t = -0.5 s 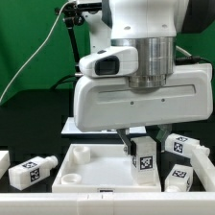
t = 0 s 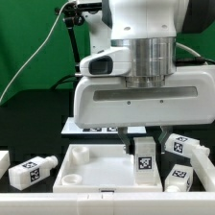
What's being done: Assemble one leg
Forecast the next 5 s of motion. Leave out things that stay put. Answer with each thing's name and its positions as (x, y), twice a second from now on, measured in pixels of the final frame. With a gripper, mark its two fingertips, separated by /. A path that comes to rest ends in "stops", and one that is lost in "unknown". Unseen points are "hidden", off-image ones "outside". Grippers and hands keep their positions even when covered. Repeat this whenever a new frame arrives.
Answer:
white table leg with tags: (145, 161) (150, 162) (155, 163) (155, 163) (155, 163) (155, 163) (154, 163) (154, 163) (154, 163) (157, 164) (158, 164)
white square tabletop: (108, 170) (113, 171) (119, 172) (119, 172) (119, 172) (119, 172) (117, 172) (117, 172) (119, 172) (122, 172) (122, 172)
white table leg with tags: (179, 180) (181, 180) (182, 179) stops
gripper: (135, 154)/(154, 153) (140, 153)/(156, 156) (144, 153)/(157, 157) (139, 150)/(178, 156) (134, 155)/(178, 154) (132, 157)/(173, 152) (144, 156)/(162, 154) (143, 156)/(162, 155) (146, 155)/(162, 158) (151, 153)/(167, 159) (138, 152)/(177, 158)

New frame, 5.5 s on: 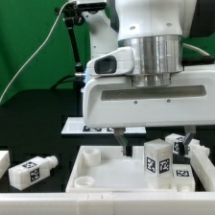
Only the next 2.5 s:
white table leg with tags: (158, 164) (158, 164) (161, 163) (163, 163) stops
white square tabletop: (122, 172) (122, 172) (123, 172) (125, 172) (129, 171) (133, 169)
white table leg with tags: (183, 179) (183, 179) (184, 179) (186, 179) (189, 179) (191, 179)
gripper: (133, 155)/(178, 155) (142, 155)/(185, 151) (153, 153)/(174, 151) (154, 153)/(173, 152) (155, 152)/(174, 153) (150, 143)/(188, 146)

